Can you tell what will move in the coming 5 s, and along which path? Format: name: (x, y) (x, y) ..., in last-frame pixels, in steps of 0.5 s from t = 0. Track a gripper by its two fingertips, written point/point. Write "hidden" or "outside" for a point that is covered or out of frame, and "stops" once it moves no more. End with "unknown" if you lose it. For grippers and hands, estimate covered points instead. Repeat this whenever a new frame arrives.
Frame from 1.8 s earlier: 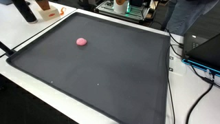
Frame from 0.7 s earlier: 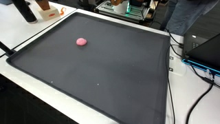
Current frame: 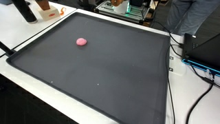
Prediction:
wooden roller: (117, 1) (117, 1) (117, 1) (117, 2) (102, 2) (79, 5) (70, 9) (69, 10) (69, 11) (69, 15) (66, 20)
gripper: outside outside outside outside outside outside outside outside outside outside (50, 7)/(55, 4)

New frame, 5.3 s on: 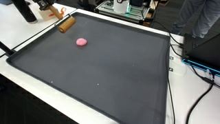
wooden roller: (64, 21) (63, 22) (63, 23) (63, 24) (62, 24) (60, 24) (63, 22) (69, 19) (73, 19) (76, 20) (80, 22)
gripper: (48, 8)/(52, 5) (48, 11)/(52, 7) (48, 12)/(53, 9) (49, 13)/(53, 9) (47, 12)/(52, 9) (44, 11)/(50, 7) (48, 6)/(55, 3) outside outside outside (65, 0)/(75, 1)

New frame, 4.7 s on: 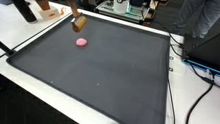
wooden roller: (78, 20) (82, 22) (86, 25) (90, 28) (92, 30) (95, 33) (97, 34) (97, 35) (98, 36) (98, 37) (93, 35)
gripper: outside (67, 1)/(78, 2) (79, 4)/(90, 8) (89, 9)/(98, 14) (95, 13)/(103, 19) (99, 17)/(106, 23) (101, 19)/(107, 25) (101, 21)/(108, 26) (101, 22)/(108, 26) (99, 22)/(106, 26) (92, 20)/(100, 23)

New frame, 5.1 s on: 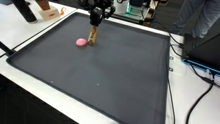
wooden roller: (92, 35) (83, 28) (73, 21) (67, 16) (69, 14) (73, 16) (83, 21) (87, 27) (89, 32) (88, 35) (86, 38)
gripper: (91, 19)/(99, 23) (79, 13)/(88, 17) outside/(73, 3) outside outside outside (72, 6)/(81, 4) (77, 15)/(85, 12) (79, 22)/(87, 19) (78, 25)/(86, 23) (77, 26)/(84, 24)

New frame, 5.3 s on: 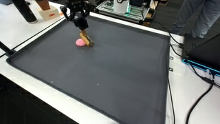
pink putty: (81, 42) (81, 42) (80, 43) (79, 43) (78, 44) (76, 44) (74, 44) (73, 44) (75, 42) (77, 40) (75, 41)
wooden roller: (86, 38) (85, 39) (83, 39) (82, 40) (80, 40) (78, 41) (73, 41) (70, 42) (74, 40) (79, 38) (77, 39)
gripper: (76, 27)/(84, 24) (75, 27)/(83, 25) (73, 27)/(81, 25) (71, 27)/(79, 25) (69, 27)/(78, 26) (66, 28)/(75, 26) (62, 28)/(71, 27) (58, 28)/(67, 28) (61, 27)/(70, 25) (67, 26)/(75, 23) (65, 26)/(73, 24)

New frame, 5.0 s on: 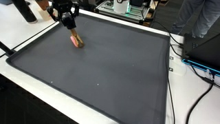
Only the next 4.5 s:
pink putty: (75, 41) (73, 41) (71, 40) (70, 40) (69, 39) (67, 38) (66, 36) (66, 34) (65, 32) (66, 29)
wooden roller: (77, 39) (73, 38) (70, 37) (68, 36) (67, 35) (65, 34) (64, 32) (63, 30) (64, 27) (64, 25)
gripper: (65, 26)/(73, 24) (61, 24)/(69, 23) (58, 23)/(67, 22) (57, 23)/(66, 22) (55, 22)/(64, 20) (53, 20)/(62, 19) (52, 18)/(61, 18) (53, 16)/(62, 16) (54, 14)/(62, 14) (55, 11)/(63, 12)

